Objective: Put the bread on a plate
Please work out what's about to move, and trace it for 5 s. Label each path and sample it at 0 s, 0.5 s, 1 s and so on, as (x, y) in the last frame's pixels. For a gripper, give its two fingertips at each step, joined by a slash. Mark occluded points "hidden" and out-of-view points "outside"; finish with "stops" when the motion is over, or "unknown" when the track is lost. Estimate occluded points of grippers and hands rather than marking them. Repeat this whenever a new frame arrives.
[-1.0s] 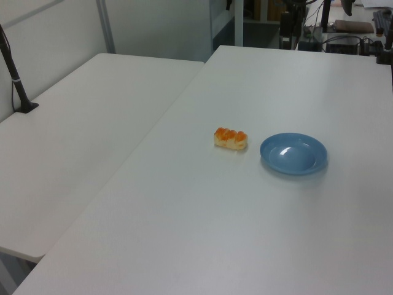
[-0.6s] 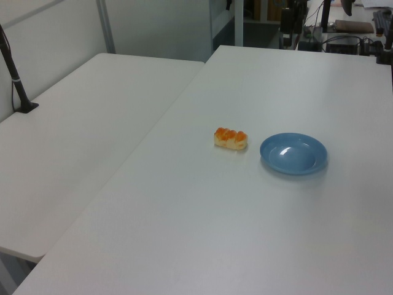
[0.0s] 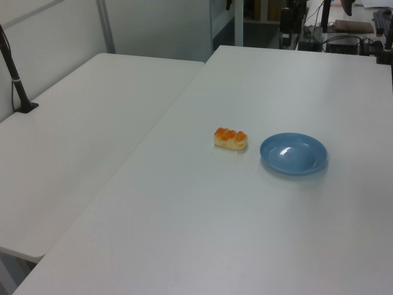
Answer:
bread roll with orange crust: (231, 139) (231, 139) (231, 139) (231, 139) (231, 139) (231, 139) (231, 139) (230, 139) (237, 120) (279, 120) (294, 141)
gripper: (296, 33)/(286, 45) (284, 42)/(274, 54) (264, 67)/(254, 78) (254, 82)/(243, 93) (250, 93)/(239, 106) (236, 120)/(225, 133) (234, 129)/(225, 141) (233, 134)/(226, 142) (234, 115)/(228, 123) (279, 114)/(276, 122) (295, 137)/(293, 147)

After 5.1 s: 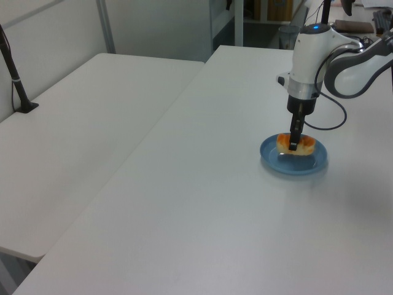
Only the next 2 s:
bread roll with orange crust: (295, 144) (291, 149) stops
gripper: (294, 139)/(292, 149) (291, 143)/(287, 153) (287, 124)/(281, 139) (287, 68)/(278, 82) (299, 36)/(291, 49)

